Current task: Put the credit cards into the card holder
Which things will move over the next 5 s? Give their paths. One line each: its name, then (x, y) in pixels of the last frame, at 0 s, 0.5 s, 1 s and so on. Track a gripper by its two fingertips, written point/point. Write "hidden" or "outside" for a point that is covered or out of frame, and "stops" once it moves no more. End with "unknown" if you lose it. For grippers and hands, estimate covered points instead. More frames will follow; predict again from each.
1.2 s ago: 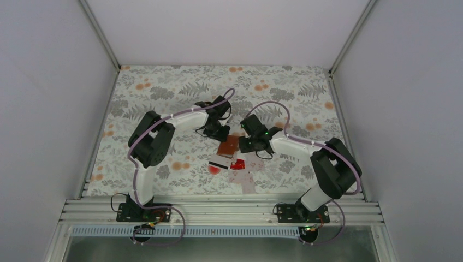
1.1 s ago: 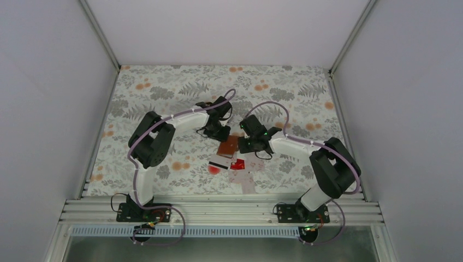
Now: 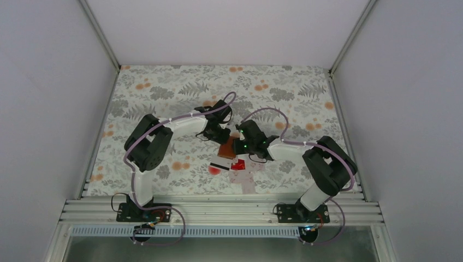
robot's left gripper: (222, 140)/(226, 142) (221, 148)/(225, 150) (224, 152)/(227, 154) (224, 152)/(228, 154) (220, 149)/(227, 151) (217, 148)/(229, 152) (223, 152)/(232, 155) stops
robot's right gripper: (232, 145)/(233, 145) (231, 145)/(232, 145) (232, 142)/(233, 142) (246, 147)/(246, 147) (243, 150)/(243, 150) (244, 150)/(245, 150) (248, 151)/(248, 151) (242, 149)/(243, 149) (238, 147)/(238, 147) (237, 149)/(237, 149) (233, 149)/(234, 149)

